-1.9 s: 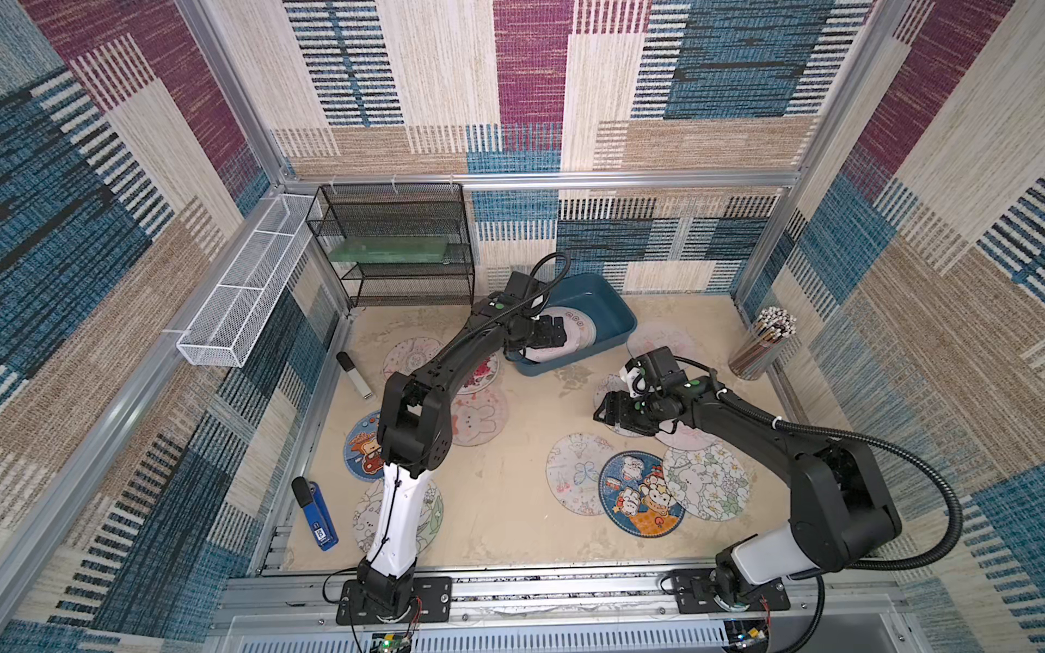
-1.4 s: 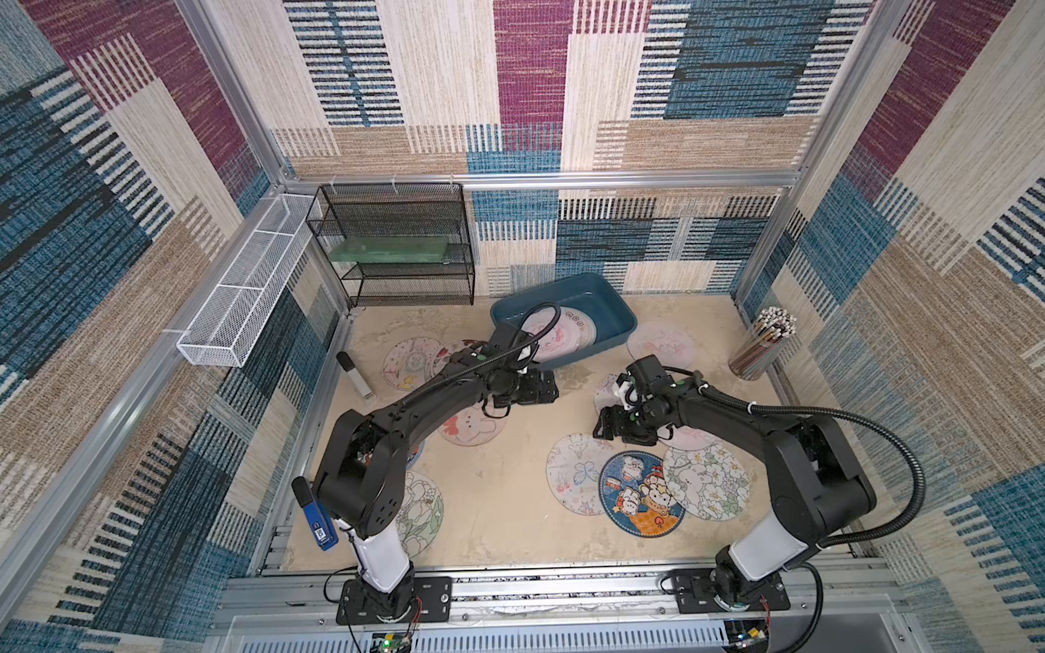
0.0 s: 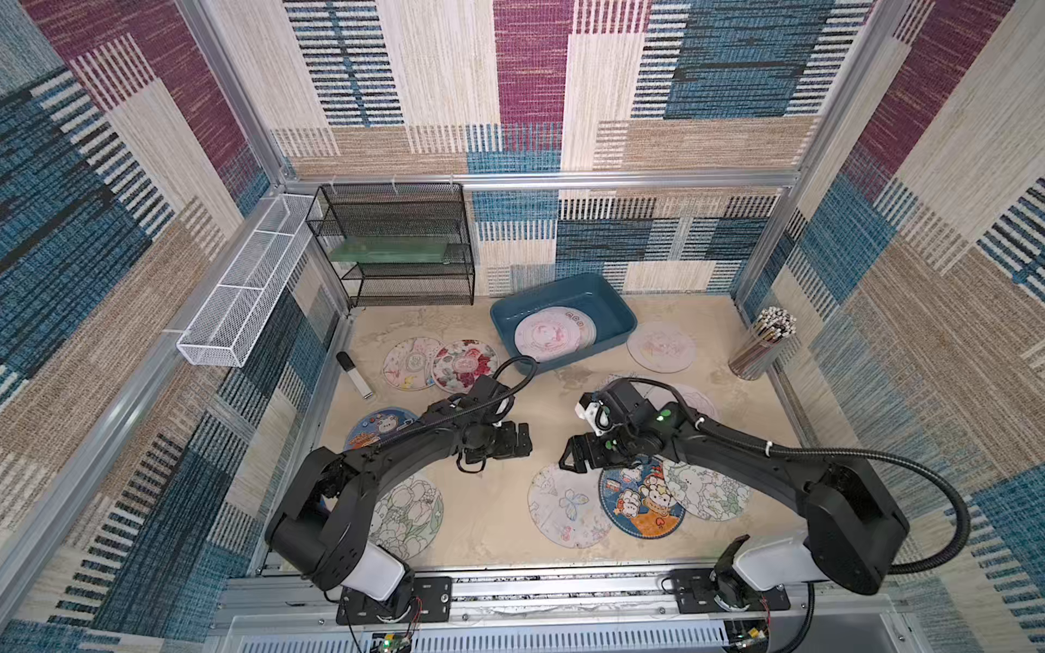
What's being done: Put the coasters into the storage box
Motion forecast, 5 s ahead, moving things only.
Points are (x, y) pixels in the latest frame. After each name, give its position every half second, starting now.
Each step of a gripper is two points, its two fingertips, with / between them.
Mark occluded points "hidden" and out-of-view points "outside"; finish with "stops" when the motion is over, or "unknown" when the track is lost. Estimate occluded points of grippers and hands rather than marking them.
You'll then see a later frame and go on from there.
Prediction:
pale butterfly-print coaster: (570, 503) (570, 503) (567, 498) (555, 472) (551, 460) (552, 459) (552, 459) (551, 459) (551, 458) (554, 451) (567, 409)
robot's left gripper: (492, 453)/(531, 448) (507, 457)/(544, 455) (505, 462)/(541, 462) (498, 466)/(535, 466) (492, 471)/(529, 470) (505, 455)/(533, 451) (511, 453)/(533, 450) (513, 453)/(533, 451) (513, 454)/(532, 452) (513, 453)/(532, 451) (497, 458)/(523, 454)
robot's right gripper: (560, 466)/(590, 462) (583, 519)/(615, 524) (574, 530)/(607, 541) (550, 510)/(582, 520) (547, 462)/(578, 467) (574, 447)/(602, 448) (569, 449)/(592, 450) (565, 450)/(586, 450) (566, 451)/(580, 451) (574, 448)/(578, 448) (573, 404)/(576, 404)

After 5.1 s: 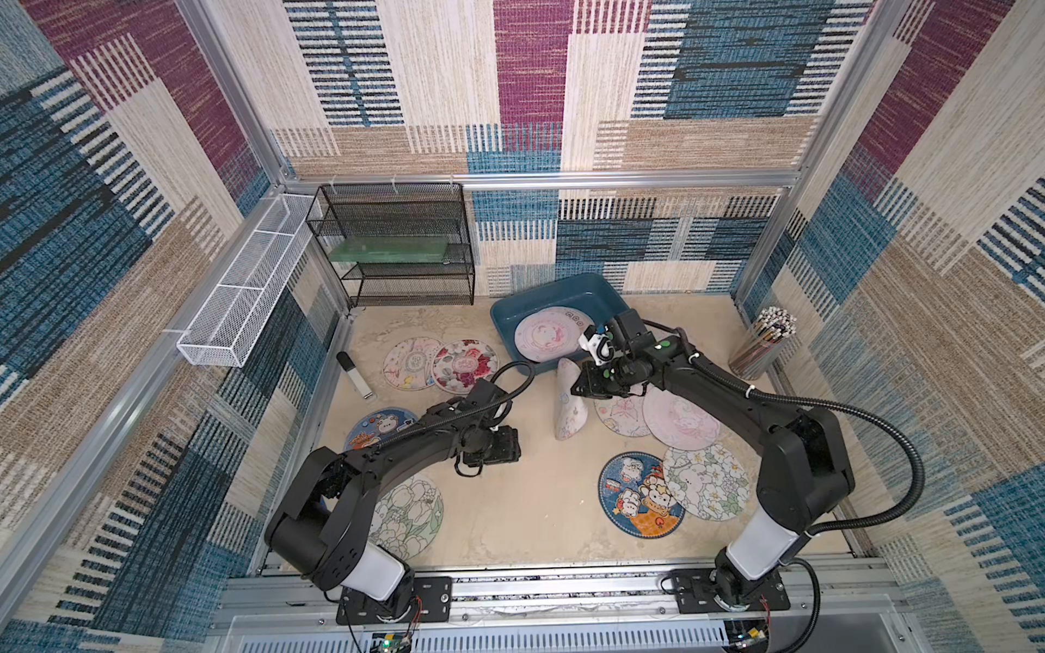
pale butterfly-print coaster: (570, 400) (563, 373) (556, 346) (553, 330) stops
robot's left gripper: (494, 457)/(520, 454) (487, 462)/(514, 458) (485, 463)/(513, 458) (483, 464)/(510, 459) (484, 462)/(512, 457) (491, 456)/(519, 450) (501, 451)/(530, 446) (509, 447)/(538, 443) stops
robot's right gripper: (572, 391)/(575, 392) (561, 336)/(564, 336) (549, 312)/(551, 313) (568, 316)/(573, 318) (572, 306)/(591, 316) (592, 324)/(616, 334) (624, 408)/(656, 422) (637, 470)/(674, 489) (648, 499)/(687, 524) (647, 501)/(685, 526) (634, 492)/(672, 512)

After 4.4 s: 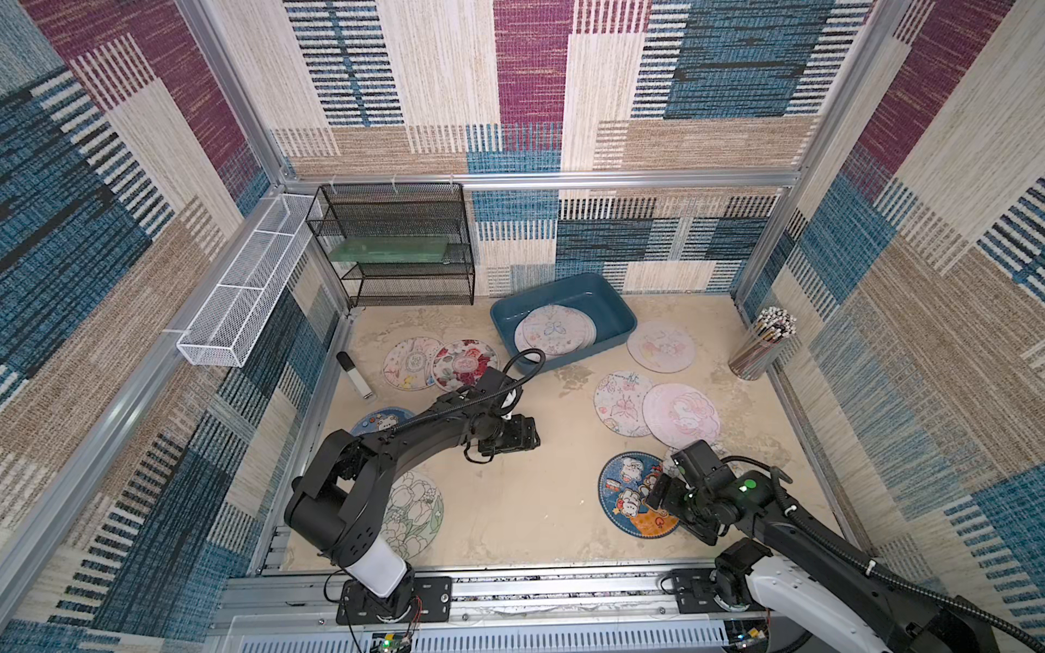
blue and orange cartoon coaster: (640, 495) (634, 488) (628, 482) (620, 476) (607, 470) (606, 470) (599, 472) (576, 478) (576, 478) (570, 477) (567, 477)
robot's left gripper: (510, 447)/(539, 443) (509, 448)/(539, 444) (509, 448)/(539, 444) (507, 449)/(537, 444) (513, 447)/(543, 444) (523, 450)/(553, 447) (521, 454)/(551, 451) (520, 462)/(549, 458) (532, 469)/(556, 467) stops
robot's right gripper: (648, 501)/(685, 526) (636, 490)/(673, 512) (628, 501)/(671, 512) (608, 499)/(648, 512) (588, 497)/(625, 508) (624, 450)/(662, 461) (601, 456)/(637, 461) (588, 458)/(624, 465) (596, 476)/(625, 481) (584, 477)/(612, 481) (582, 476)/(608, 480)

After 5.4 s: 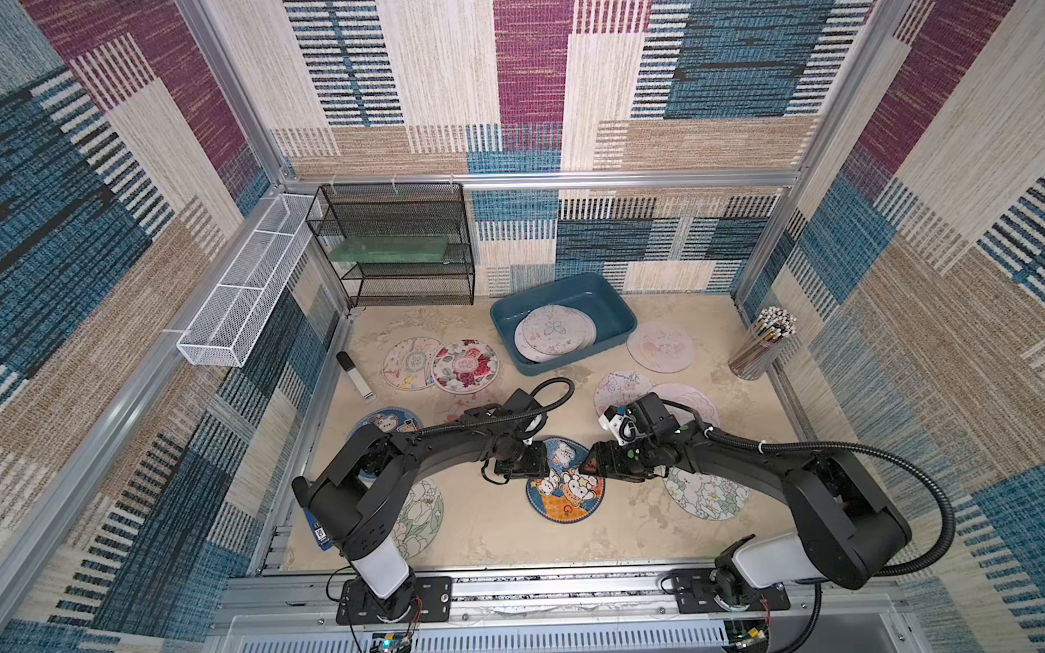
blue and orange cartoon coaster: (565, 478) (564, 474) (564, 432) (573, 369) (583, 331) (555, 317) (544, 328) stops
robot's left gripper: (532, 474)/(549, 474) (541, 471)/(545, 471) (557, 427)/(558, 427) (571, 362)/(572, 363) (578, 325)/(578, 325) (552, 311)/(553, 311) (524, 323)/(546, 320) (507, 324)/(536, 320) (473, 371)/(506, 366) (418, 450)/(456, 434) (374, 491)/(410, 461)
robot's right gripper: (583, 474)/(608, 478) (583, 473)/(609, 477) (595, 464)/(628, 473) (600, 455)/(630, 465) (603, 456)/(632, 468) (604, 456)/(634, 470) (603, 457)/(633, 471) (595, 452)/(625, 465) (575, 444)/(606, 454) (562, 437)/(592, 444) (557, 430)/(586, 436)

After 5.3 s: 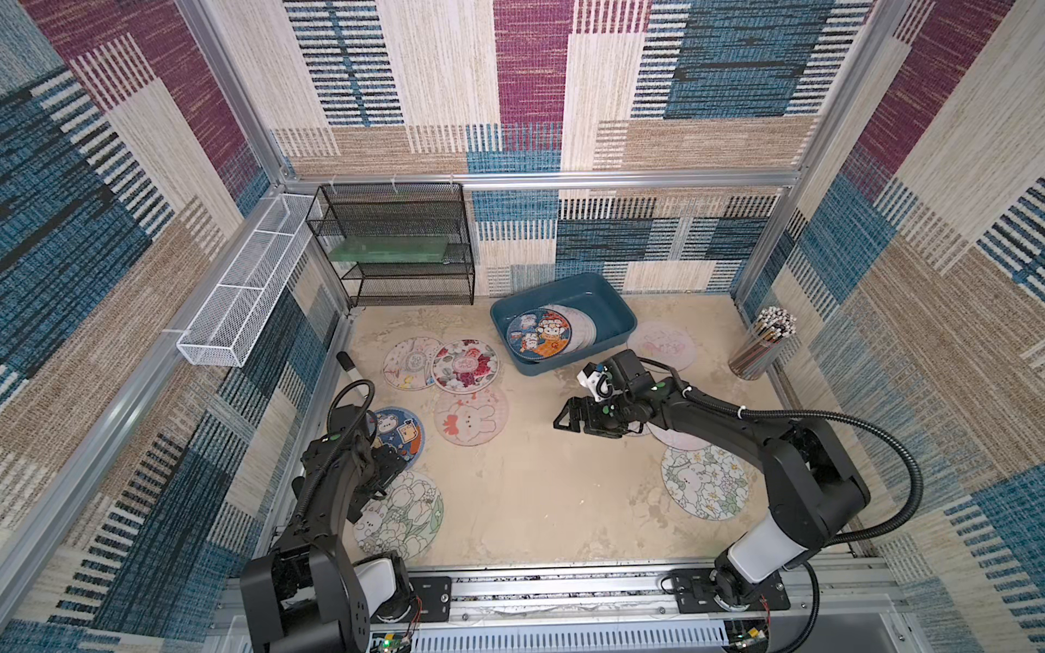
robot's left gripper: (361, 509)/(394, 473) (348, 513)/(378, 477) (362, 519)/(386, 490) (392, 512)/(418, 490) (413, 508)/(440, 491) (444, 501)/(471, 485) (389, 499)/(431, 472) (380, 526)/(413, 488) (371, 529)/(402, 490) (367, 535)/(398, 497) (376, 529)/(404, 497)
robot's right gripper: (555, 425)/(584, 430) (555, 424)/(584, 430) (567, 422)/(595, 429) (577, 418)/(606, 425) (576, 425)/(605, 433) (576, 426)/(604, 432) (575, 430)/(601, 436) (579, 427)/(604, 434) (578, 410)/(602, 417) (569, 402)/(595, 409) (571, 399)/(598, 407)

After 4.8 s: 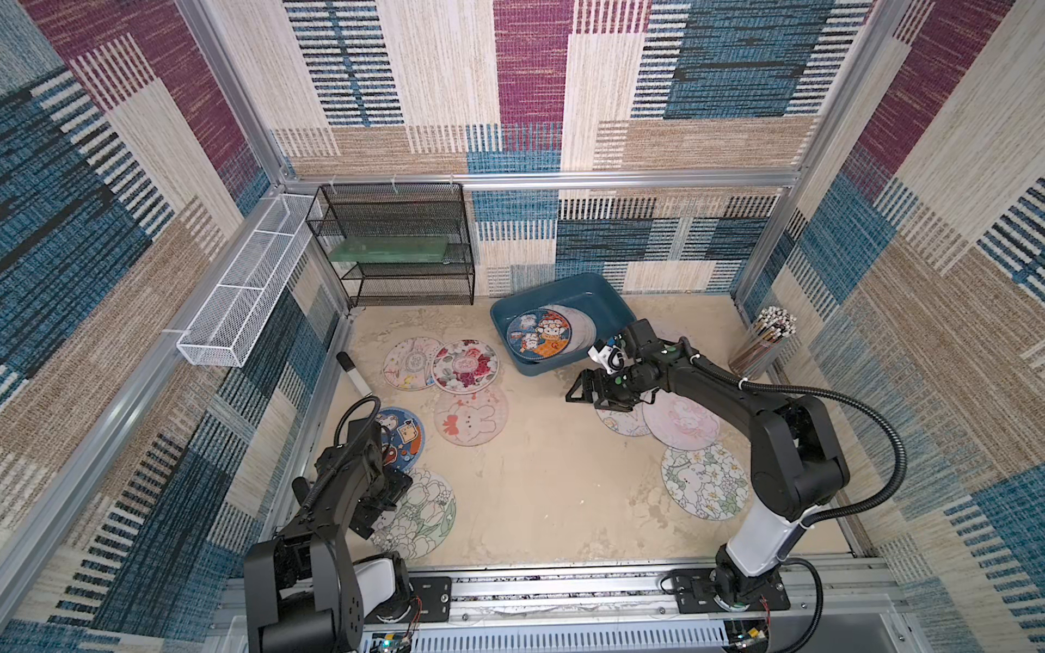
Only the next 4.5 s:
green floral coaster: (411, 514) (413, 514) (413, 513) (413, 513) (415, 513) (418, 513) (422, 511) (433, 503) stops
robot's left gripper: (374, 532)/(402, 498) (373, 518)/(403, 483) (362, 530)/(395, 493) (371, 535)/(400, 497) (385, 527)/(415, 496) (393, 527)/(425, 498) (400, 522)/(431, 496) (447, 497)/(471, 474) (402, 503)/(436, 470) (388, 527)/(421, 491)
robot's right gripper: (567, 398)/(594, 406) (575, 403)/(603, 412) (577, 398)/(604, 407) (584, 392)/(611, 402) (588, 394)/(615, 404) (561, 418)/(588, 423) (547, 431)/(573, 435) (548, 432)/(574, 436) (550, 433)/(575, 438) (556, 429)/(580, 434)

